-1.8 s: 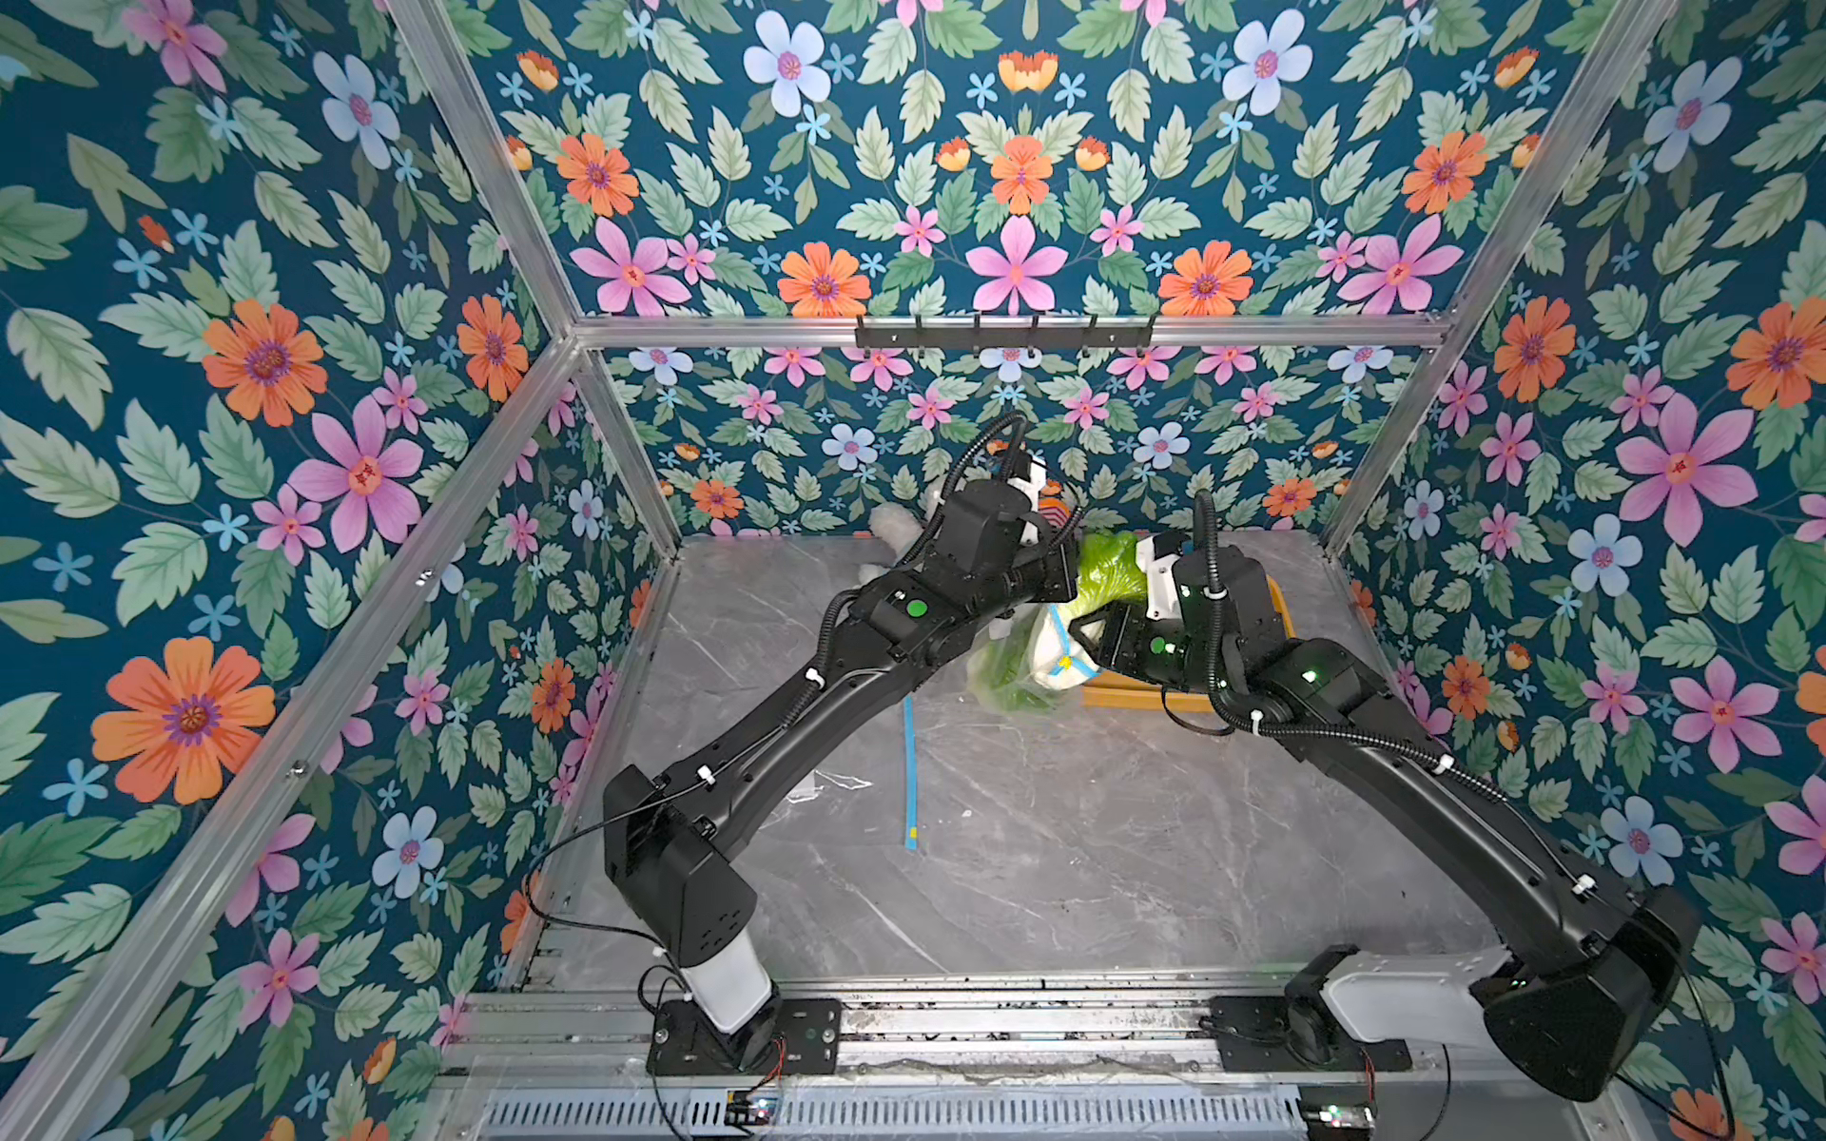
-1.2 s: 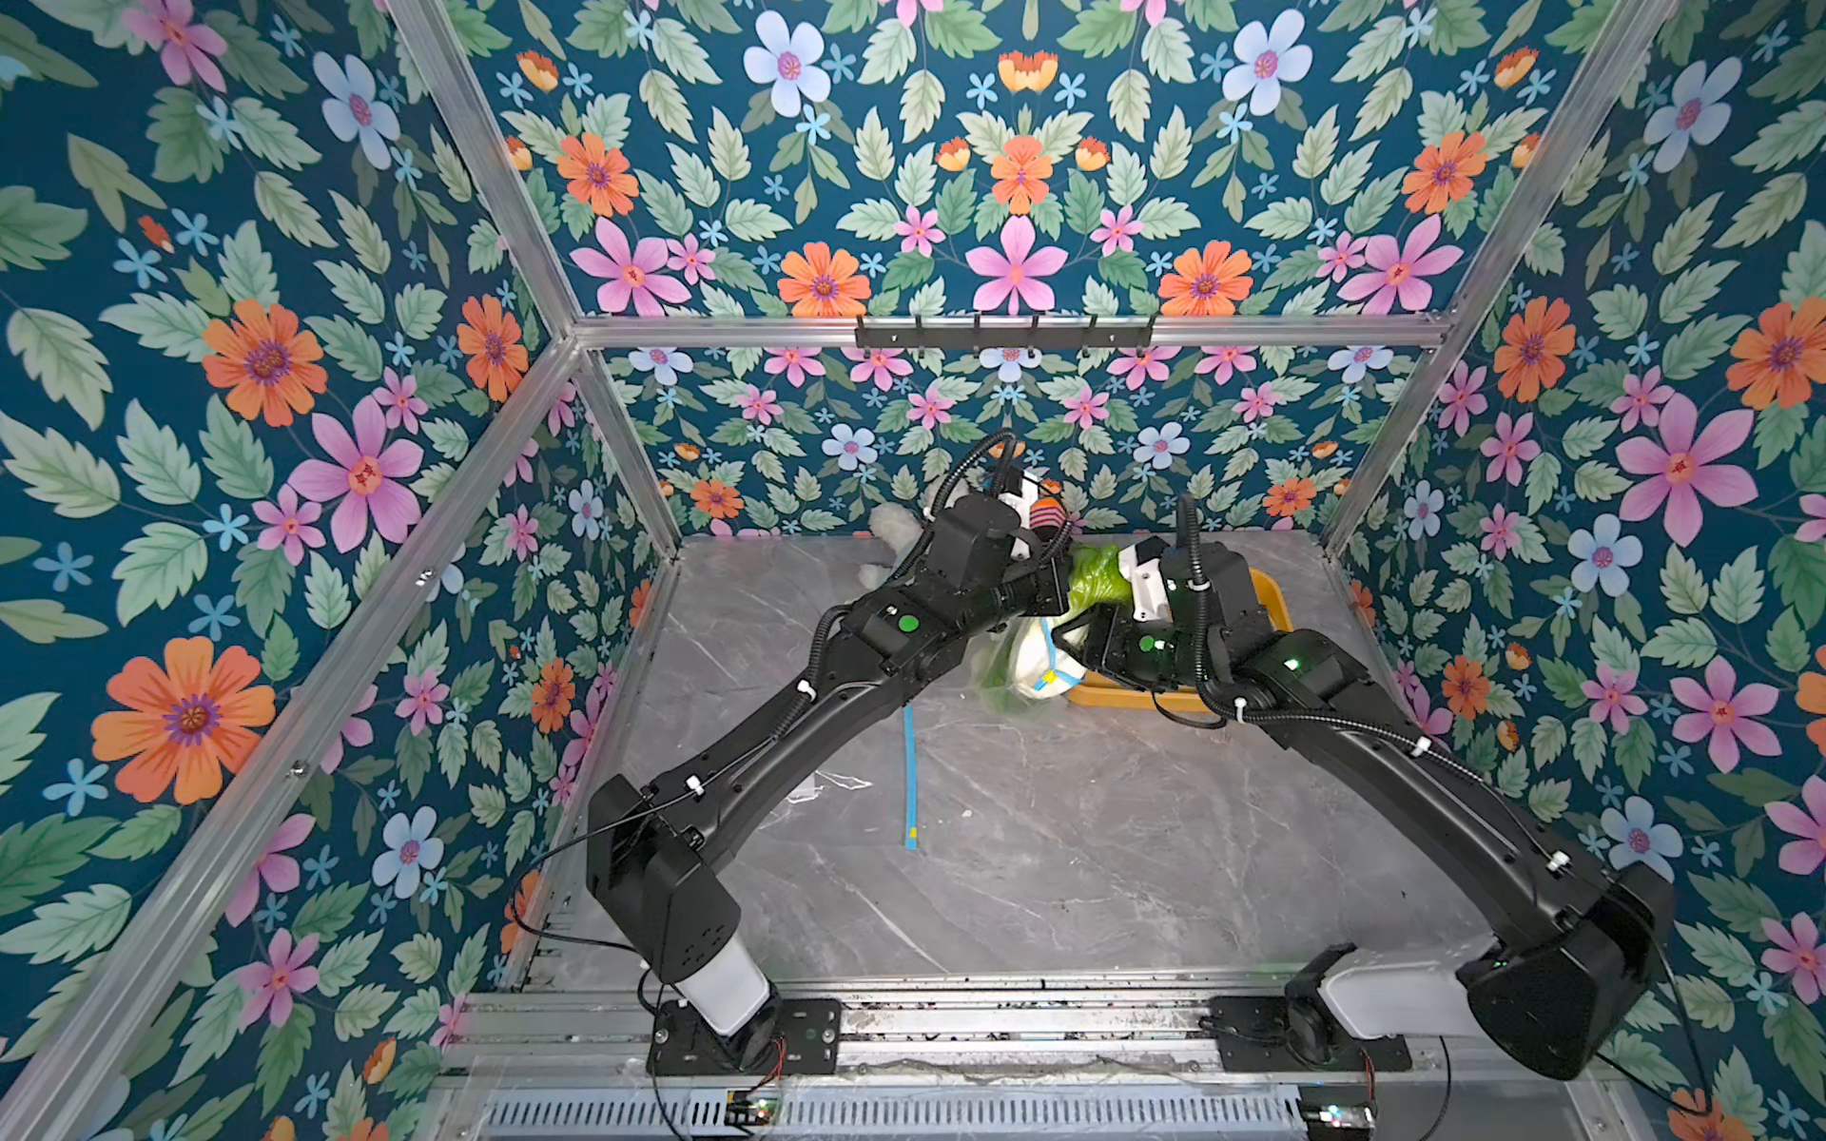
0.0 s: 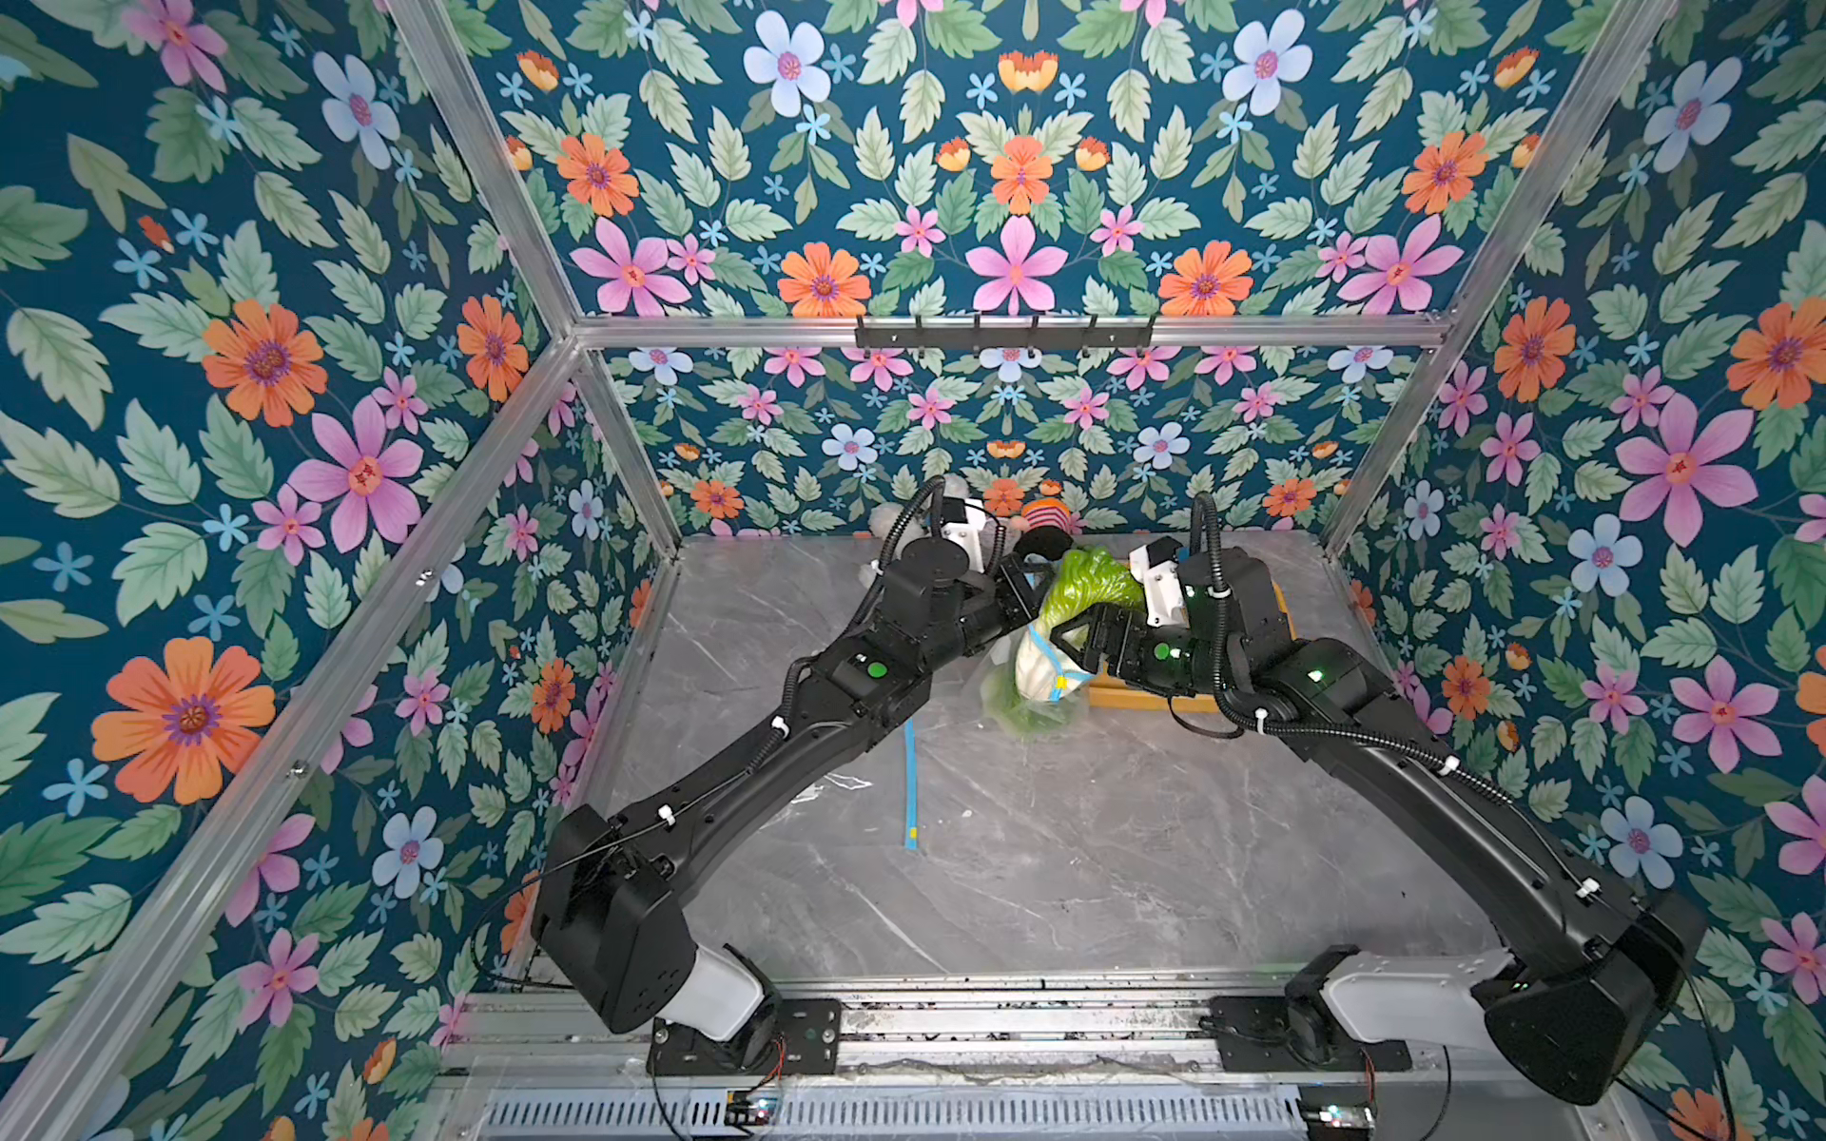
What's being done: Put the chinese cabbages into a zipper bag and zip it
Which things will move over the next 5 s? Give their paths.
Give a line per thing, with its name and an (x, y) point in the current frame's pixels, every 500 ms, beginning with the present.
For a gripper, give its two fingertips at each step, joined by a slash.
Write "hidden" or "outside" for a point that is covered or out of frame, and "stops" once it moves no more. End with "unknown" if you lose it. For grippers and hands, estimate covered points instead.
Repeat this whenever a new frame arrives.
bright green chinese cabbage: (1070, 622) (1059, 628) (1064, 625) (1064, 625) (1041, 619) (1036, 625) (1039, 628) (1041, 628) (1041, 628) (1036, 618) (1015, 633)
robot's left gripper: (1053, 570)/(1053, 570) (1042, 569)/(1042, 569) (1039, 565)/(1039, 565) (1042, 566)/(1042, 566) (1047, 552)/(1047, 552) (1031, 559)/(1031, 559) (1029, 552)/(1029, 552) (1026, 546)/(1026, 546) (1025, 543)/(1025, 543) (1002, 538)/(1002, 538) (972, 522)/(972, 522)
robot's right gripper: (1053, 635)/(1102, 653) (1070, 633)/(1118, 655) (1140, 643)/(1177, 676) (1105, 652)/(1133, 685) (1058, 636)/(1084, 665) (1057, 644)/(1076, 667) (1056, 649)/(1070, 667) (1049, 646)/(1058, 664) (1043, 647)/(1046, 652) (1080, 634)/(1081, 634) (1056, 627)/(1057, 628)

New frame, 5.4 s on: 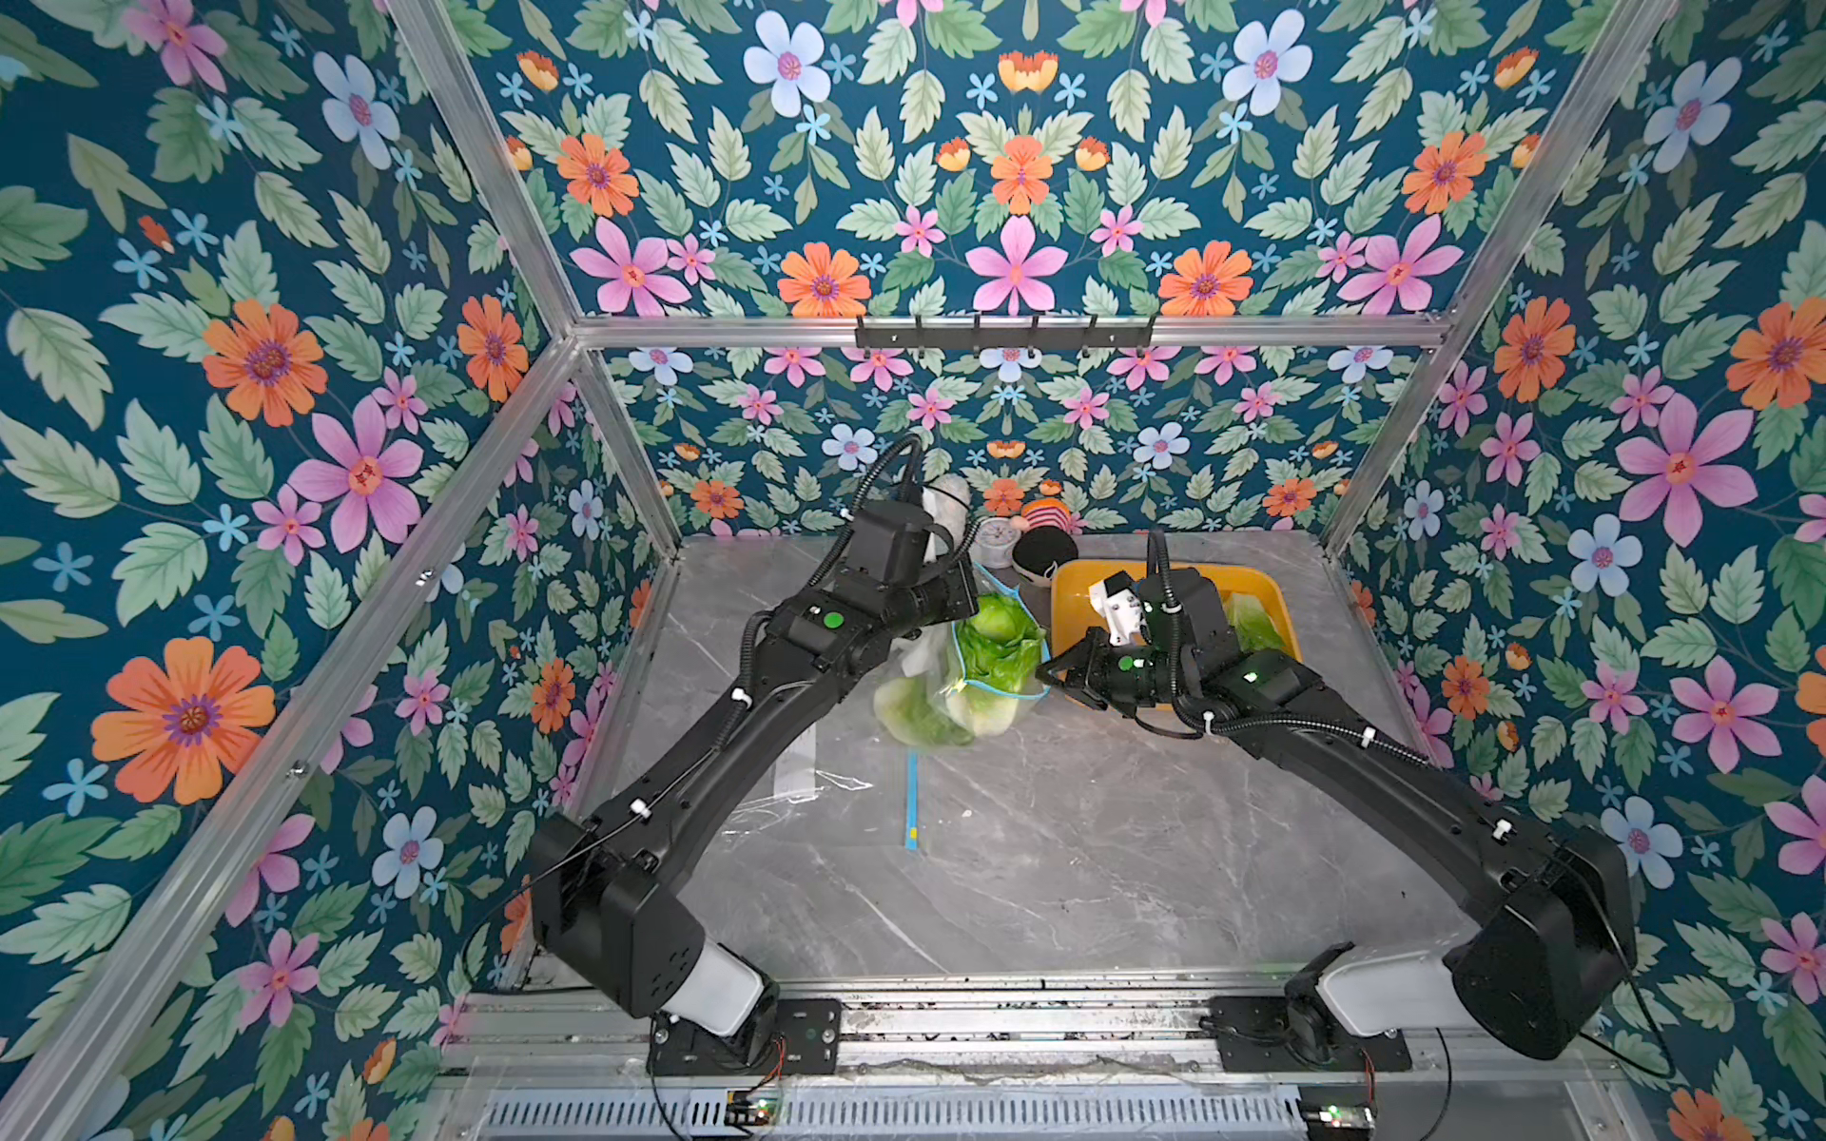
bright green chinese cabbage: (990, 662) (1004, 664) (999, 646) (992, 659) (1001, 690) (1007, 693) (1002, 693) (996, 711) stops
pale green chinese cabbage: (922, 710) (931, 713) (948, 679) (948, 675) (940, 700) (949, 702) (943, 694) (913, 700) (902, 713) stops
robot's left gripper: (971, 574)/(971, 574) (996, 584)/(996, 584) (1003, 553)/(1003, 553) (987, 581)/(987, 581) (1021, 618)/(1021, 618) (1031, 613)/(1031, 613) (1058, 619)/(1058, 619) (1054, 667)/(1054, 667) (1045, 660)/(1071, 659) (939, 646)/(972, 642) (908, 658)/(940, 649)
robot's right gripper: (1038, 671)/(1039, 672) (1061, 669)/(1076, 677) (1058, 644)/(1059, 644) (1009, 667)/(1010, 667) (1056, 665)/(1082, 678) (1026, 673)/(1047, 695) (1019, 672)/(1028, 682) (1023, 681)/(1030, 693) (1014, 682)/(1022, 699) (1021, 691)/(1032, 711) (1028, 715)/(1031, 719)

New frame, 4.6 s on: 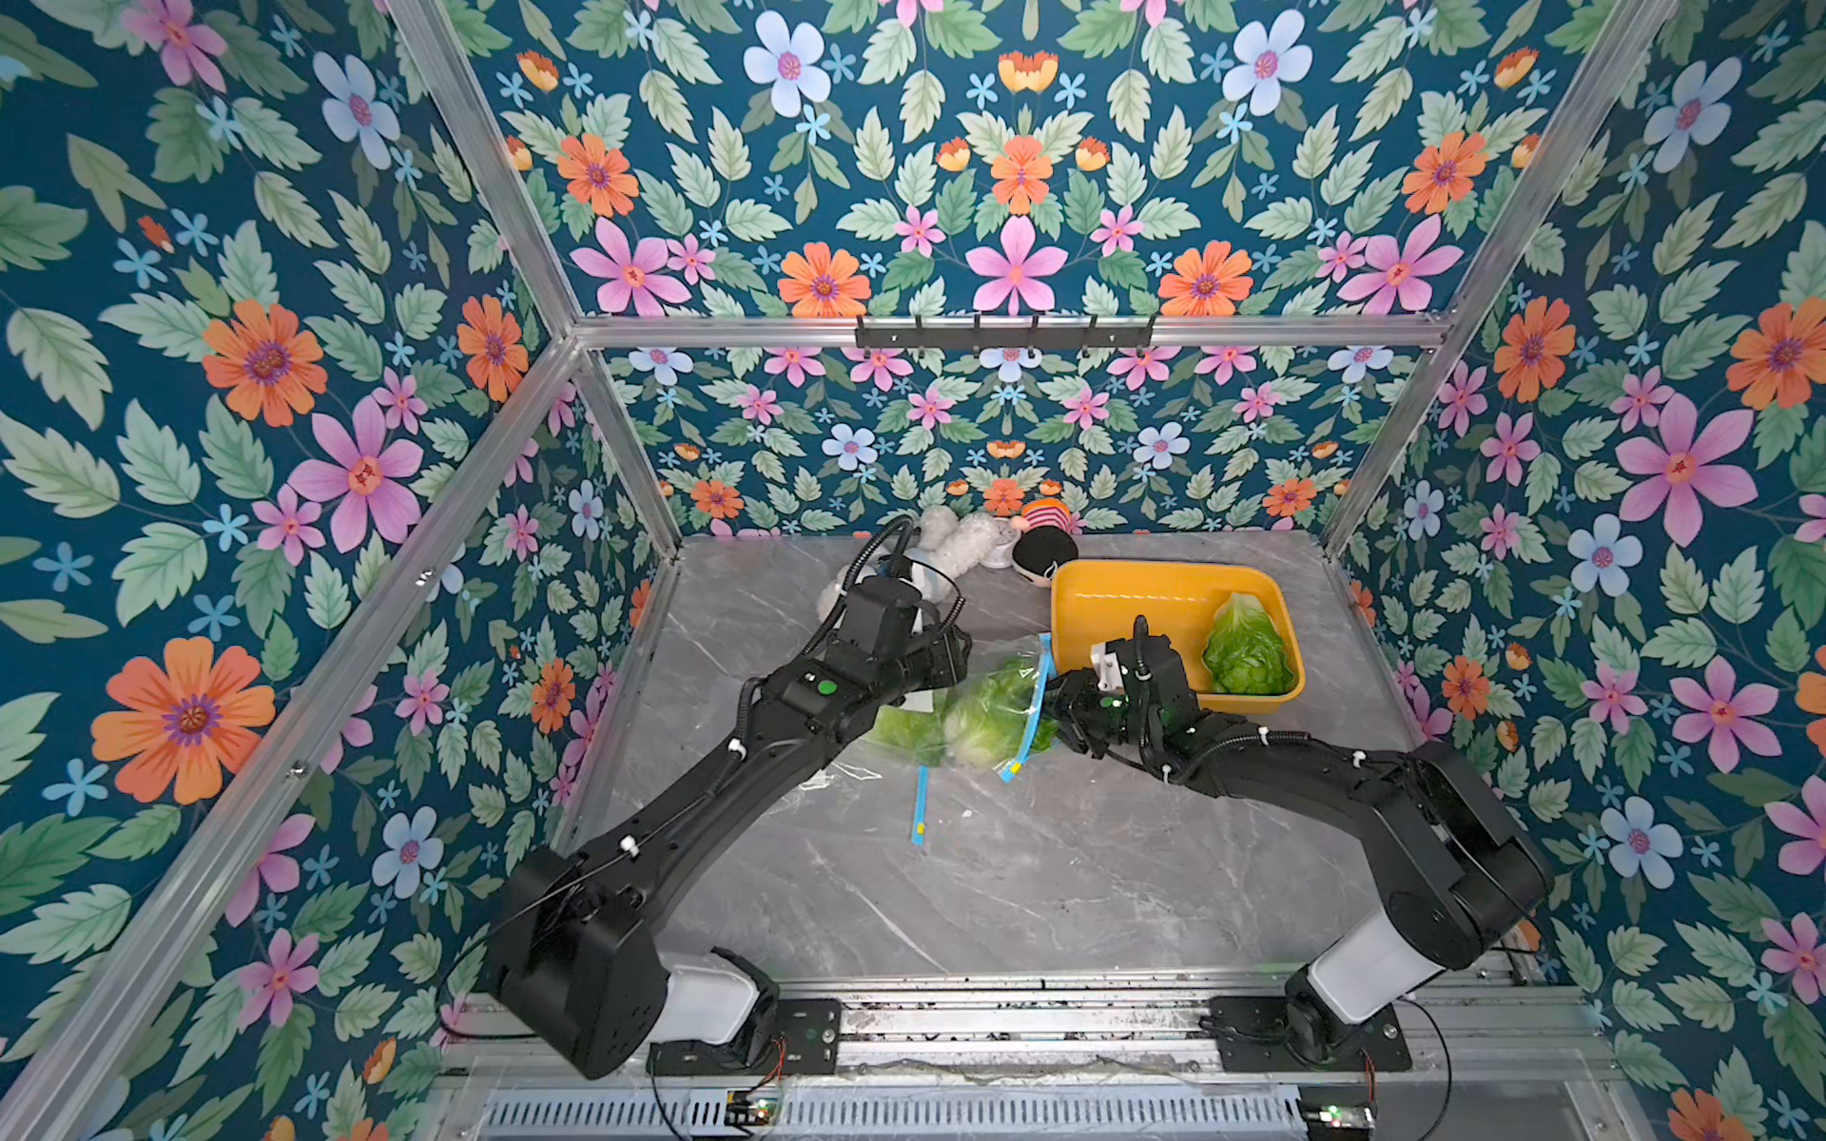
pale green chinese cabbage: (907, 725) (899, 722) (899, 716) (893, 710) (896, 716) (896, 719) (888, 712) (877, 704) (868, 696) (873, 691) (883, 692)
robot's left gripper: (938, 646)/(969, 641) (880, 660)/(913, 649) (860, 706)/(890, 692) (874, 684)/(904, 668) (900, 680)/(928, 667) (905, 697)/(932, 682) (899, 716)/(931, 701) (947, 798)/(973, 784) (988, 785)/(993, 781) (1010, 747)/(1011, 746) (985, 728)/(986, 727)
robot's right gripper: (1024, 694)/(1036, 713) (1034, 716)/(1035, 719) (1040, 693)/(1041, 696) (1035, 691)/(1037, 694) (1035, 698)/(1037, 699) (1011, 715)/(1017, 715) (1012, 725)/(1021, 725) (1015, 733)/(1019, 733) (1015, 736)/(1018, 737) (1013, 718)/(1017, 718) (1035, 695)/(1062, 694)

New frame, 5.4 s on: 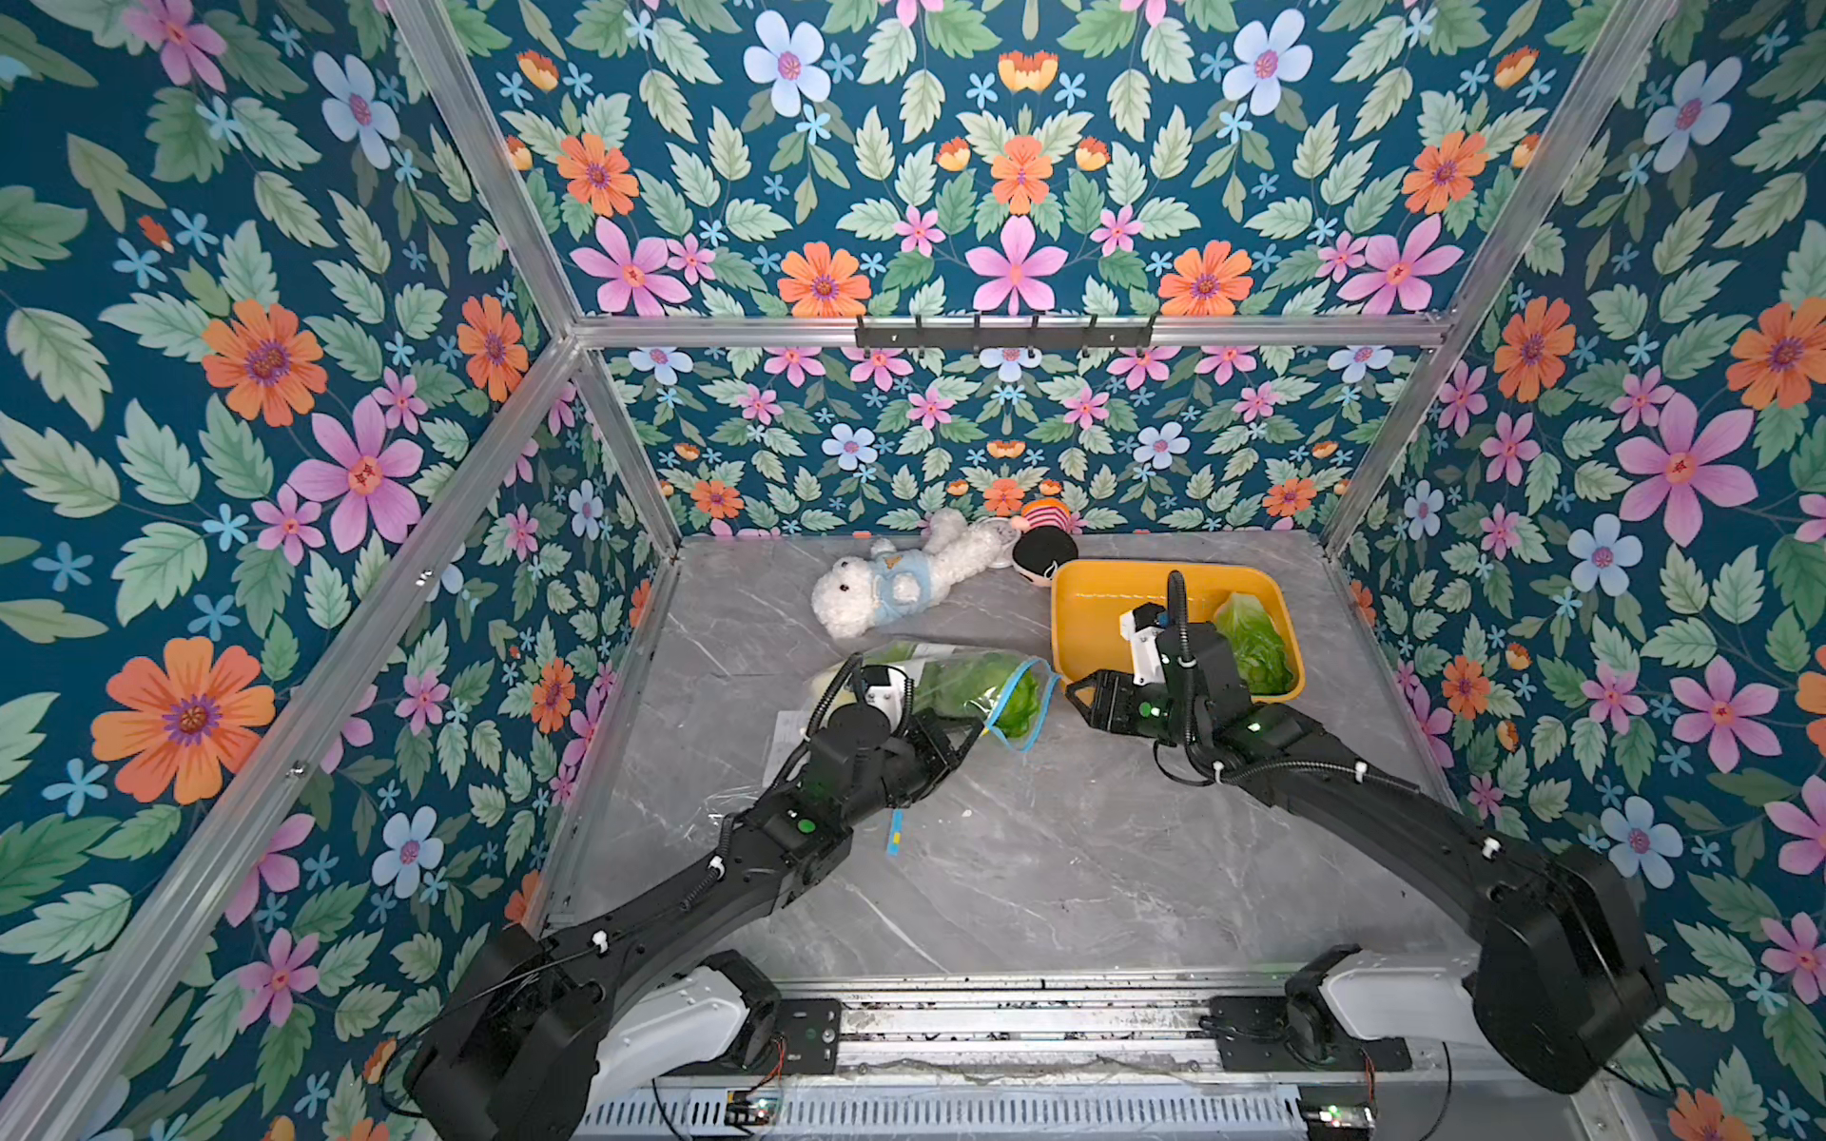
bright green chinese cabbage: (984, 690) (985, 690) (997, 689) (1048, 697) (1100, 706) (1126, 721) (1132, 722) (1136, 722) (1141, 713) (1133, 736) (1090, 713)
pale green chinese cabbage: (896, 687) (905, 687) (927, 693) (996, 722) (1065, 750) (1074, 754) (1073, 753) (1080, 759) (1093, 762) (1073, 796) (1001, 776)
clear zipper bag with blue zip: (950, 696) (951, 695) (967, 694) (1021, 699) (1076, 704) (1112, 716) (1121, 717) (1127, 716) (1133, 710) (1116, 733) (1053, 727)
robot's left gripper: (979, 725)/(980, 724) (976, 717)/(976, 716) (973, 698)/(974, 697) (958, 621)/(959, 620) (981, 637)/(987, 629) (938, 651)/(976, 669) (1029, 726)/(1055, 775) (1084, 736)/(1098, 766) (1089, 721)/(1089, 721) (1043, 669)/(1043, 669) (1052, 658)/(1052, 658)
robot's right gripper: (1068, 691)/(1097, 696) (1044, 681)/(1071, 688) (1047, 677)/(1049, 677) (1125, 599)/(1126, 600) (1158, 674)/(1160, 674) (1175, 646)/(1176, 646) (1175, 648)/(1176, 648) (1185, 644)/(1186, 645) (1204, 634)/(1205, 635) (1219, 662)/(1238, 672) (1124, 635)/(1141, 627)

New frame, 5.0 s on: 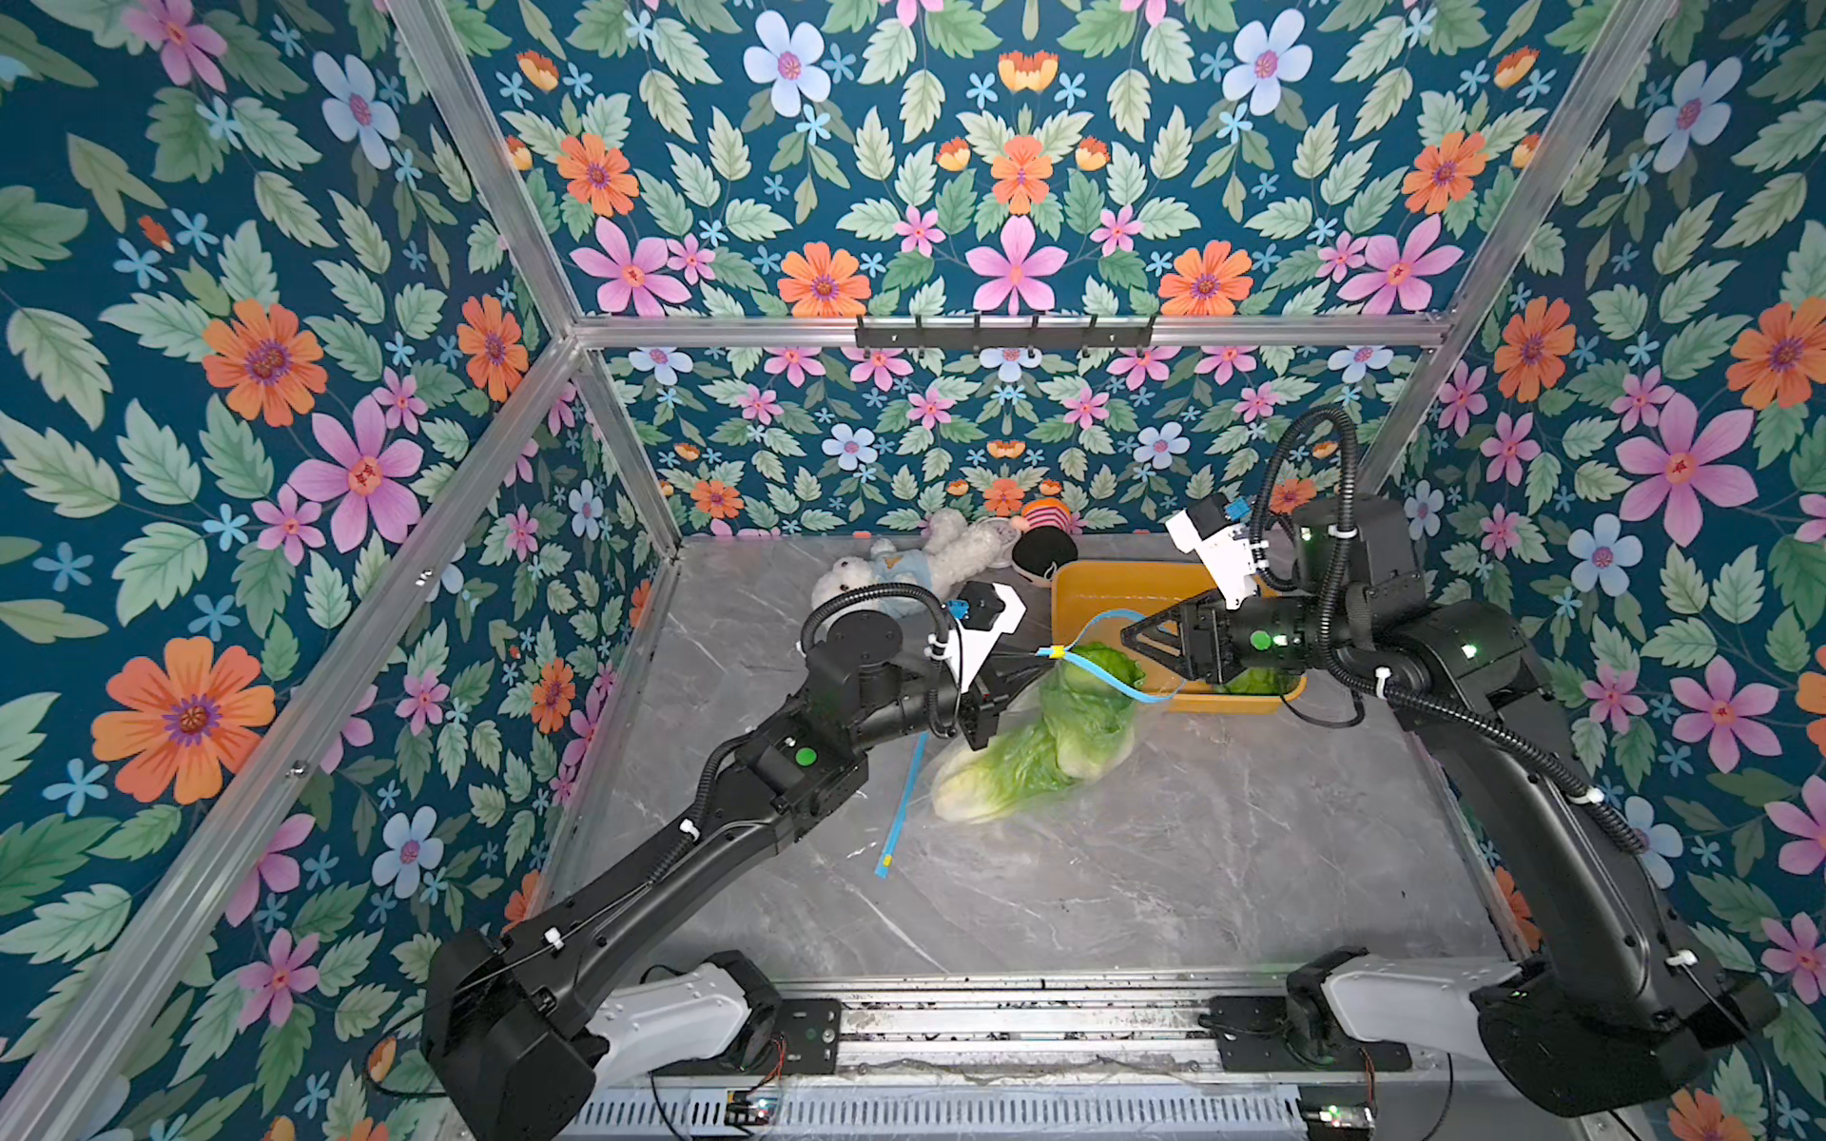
bright green chinese cabbage: (1090, 713) (1099, 753) (1099, 751) (1099, 750) (1095, 750) (1091, 746) (1089, 740) (1076, 730) (1053, 718) (1048, 721) (1064, 758)
pale green chinese cabbage: (1001, 776) (996, 790) (994, 780) (995, 776) (994, 783) (997, 782) (1003, 773) (997, 759) (981, 747) (981, 738) (994, 750)
clear zipper bag with blue zip: (1053, 727) (1067, 750) (1067, 746) (1067, 745) (1064, 745) (1059, 737) (1055, 724) (1043, 710) (1025, 694) (1022, 695) (1040, 731)
robot's left gripper: (1052, 658)/(1052, 658) (1051, 659)/(1051, 659) (1054, 667)/(1054, 667) (1052, 666)/(1052, 666) (1047, 664)/(1047, 664) (1026, 648)/(1026, 648) (993, 620)/(993, 620) (962, 603)/(962, 603) (930, 585)/(930, 585) (922, 581)/(922, 581) (976, 590)/(976, 590)
robot's right gripper: (1124, 635)/(1141, 627) (1071, 669)/(1075, 646) (1053, 660)/(1056, 638) (1048, 662)/(1048, 651) (1048, 657)/(1048, 653) (1057, 655)/(1058, 651) (1088, 655)/(1089, 650) (1108, 661)/(1109, 657) (1125, 668)/(1128, 664) (1143, 684)/(1146, 681) (1102, 768)/(1105, 767)

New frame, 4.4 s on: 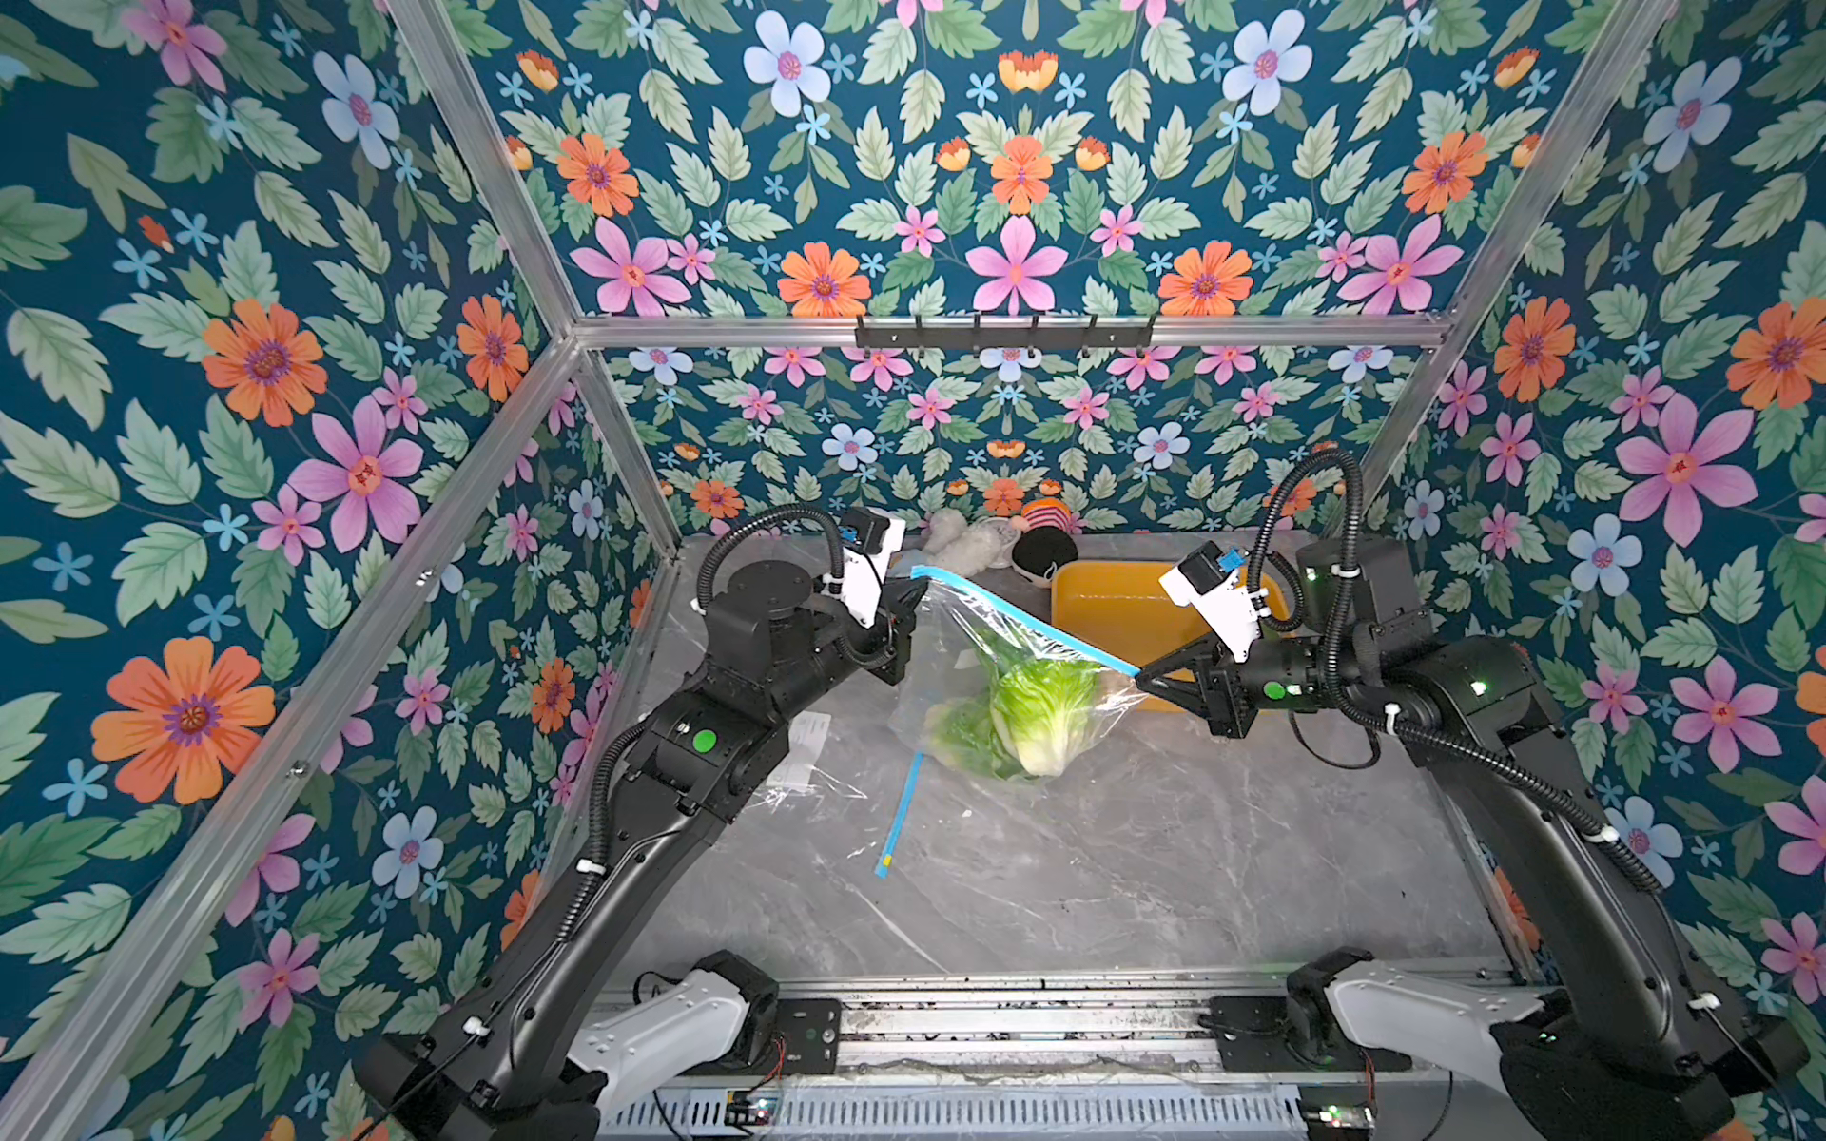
bright green chinese cabbage: (1044, 713) (1061, 751) (1078, 788) (1094, 804) (1110, 813) (1124, 822) stops
pale green chinese cabbage: (979, 736) (992, 748) (1005, 759) (1019, 757) (1034, 752) (1047, 747) stops
clear zipper bag with blue zip: (1019, 687) (1037, 724) (1055, 760) (1071, 777) (1087, 789) (1101, 799) stops
robot's left gripper: (923, 581)/(923, 581) (952, 571)/(952, 571) (1086, 654)/(1086, 654) (1033, 644)/(1078, 663) (894, 720)/(948, 725) (884, 777)/(925, 784) (896, 788)/(913, 791) (904, 786)/(904, 786) (910, 764)/(910, 764) stops
robot's right gripper: (1139, 680)/(1142, 676) (1101, 749)/(1103, 748) (1143, 830)/(1147, 831) (1181, 858)/(1192, 863) (1180, 842)/(1210, 857) (1116, 768)/(1149, 779) (1110, 769)/(1141, 778) (1107, 771)/(1139, 779) (1085, 753)/(1114, 763) (1000, 695)/(1018, 713) (934, 695)/(949, 711)

